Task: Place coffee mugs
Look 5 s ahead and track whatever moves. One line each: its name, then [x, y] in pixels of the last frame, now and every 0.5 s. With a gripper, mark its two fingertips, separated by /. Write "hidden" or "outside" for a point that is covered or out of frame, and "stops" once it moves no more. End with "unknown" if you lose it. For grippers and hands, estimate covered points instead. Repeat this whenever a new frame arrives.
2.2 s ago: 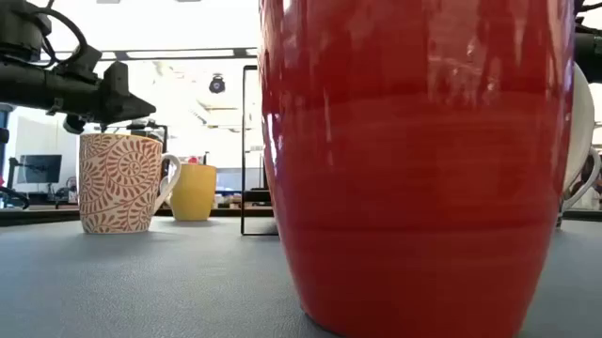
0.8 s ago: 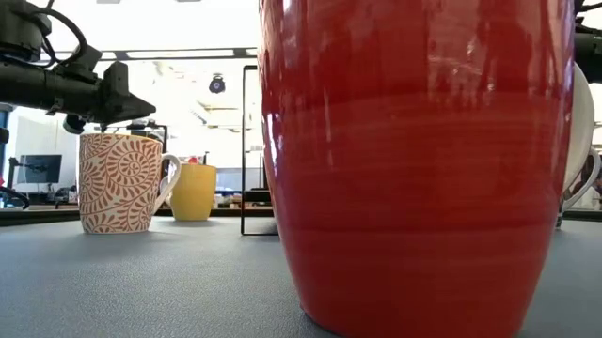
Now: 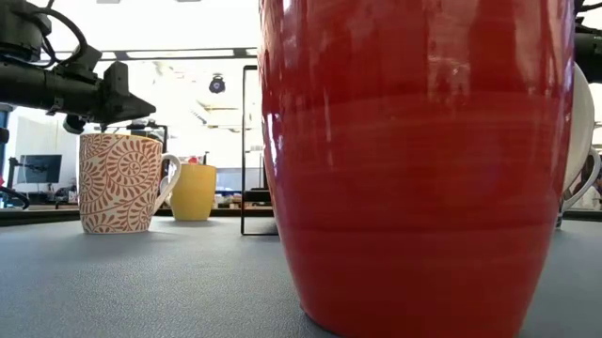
robot's right gripper: [465, 67]/[463, 73] [464, 70]/[463, 76] [452, 77]/[453, 82] [448, 114]/[452, 116] [434, 132]/[447, 137] [452, 157]/[465, 158] [467, 178]/[474, 176] [465, 186]/[466, 186] [403, 133]/[404, 133] [373, 144]/[373, 144] [352, 155]/[353, 155]

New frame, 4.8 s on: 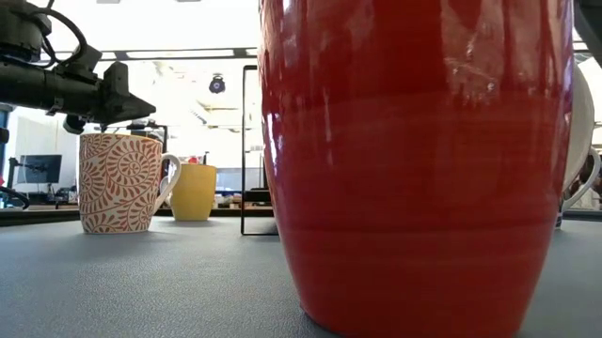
robot's left gripper: [150, 113]/[154, 110] [150, 113]/[154, 110] [150, 113]/[154, 110] [150, 113]/[154, 110] [150, 113]/[154, 110] [150, 113]/[154, 110] [150, 113]/[154, 110] [150, 106]/[154, 103] [149, 105]/[153, 102] [159, 109]/[163, 105] [165, 133]/[168, 132]
robot's right gripper: [359, 151]/[359, 151] [345, 159]/[346, 159] [345, 163]/[347, 163] [340, 161]/[344, 162] [332, 158]/[334, 159] [332, 155]/[335, 155] [335, 115]/[338, 116] [329, 89]/[332, 90] [328, 84]/[330, 86] [339, 90]/[342, 91] [374, 98]/[377, 99]

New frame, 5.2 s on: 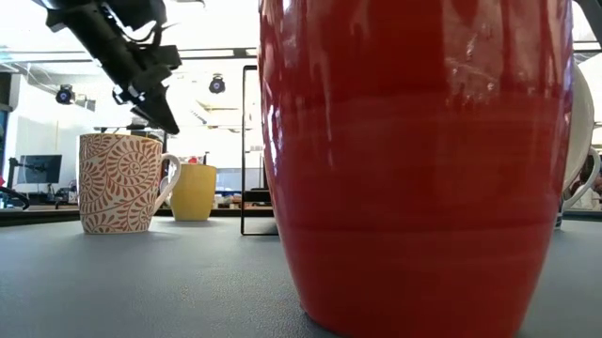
yellow mug: [191, 192] [191, 192] [188, 192] [196, 178] [230, 152] [259, 149] [272, 155] [279, 157] [283, 160] [287, 163] [290, 165]
robot's left gripper: [176, 133]/[178, 133] [182, 153]/[183, 154] [186, 178]/[186, 179] [191, 182]/[191, 183] [235, 136]/[235, 136] [264, 143]/[264, 143] [279, 148]/[279, 148] [283, 148]/[283, 148] [285, 159]/[285, 159] [285, 159]/[286, 159] [299, 137]/[299, 136]
robot's right gripper: [381, 95]/[383, 97] [386, 100]/[389, 101] [405, 107]/[407, 108] [411, 93]/[414, 95] [415, 89]/[417, 90] [416, 85]/[418, 87] [431, 104]/[434, 106] stops

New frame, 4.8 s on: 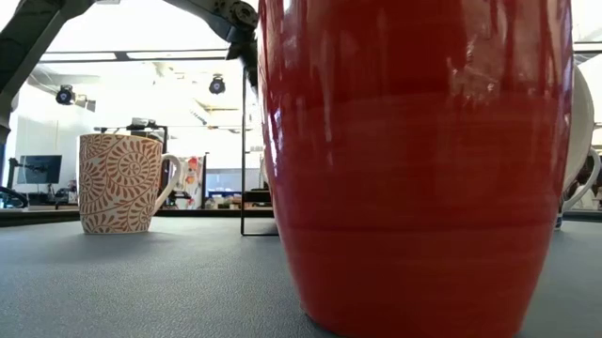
robot's left gripper: [297, 146]/[298, 145] [287, 142]/[286, 142] [269, 140]/[268, 140] [258, 154]/[259, 155] [276, 159]/[278, 160] [278, 159]/[280, 160] [256, 138]/[259, 136] [221, 100]/[223, 95] [164, 109]/[166, 105] [134, 144]/[139, 142] [147, 159]/[147, 159]

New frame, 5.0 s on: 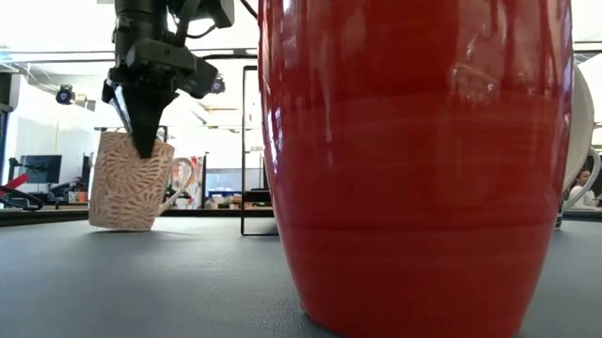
white mug with orange leaf pattern: [134, 182] [188, 153] [246, 147] hidden hidden hidden hidden hidden hidden hidden hidden
robot's left gripper: [147, 159]/[147, 159] [201, 126]/[201, 126] [253, 125]/[253, 125] [285, 133]/[285, 133] [307, 140]/[308, 140] [307, 147]/[309, 147] [313, 148]/[316, 148] [317, 147]/[320, 147] [313, 142]/[317, 141] [300, 113]/[307, 111] [229, 92]/[236, 89]

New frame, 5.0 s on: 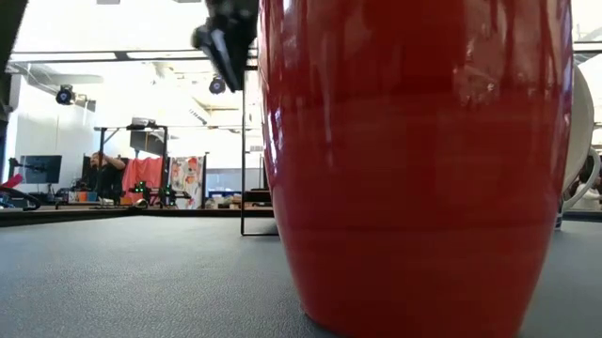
red and white lattice mug: hidden hidden hidden hidden hidden [47, 137] [122, 138] [198, 140] [263, 142] [283, 147] hidden
robot's left gripper: [229, 92]/[236, 89] [81, 67]/[88, 55] outside outside outside [65, 121]/[65, 121] [159, 140]/[159, 140] [210, 133]/[211, 133] [247, 132]/[247, 132] [270, 138]/[270, 138] [283, 141]/[283, 141]

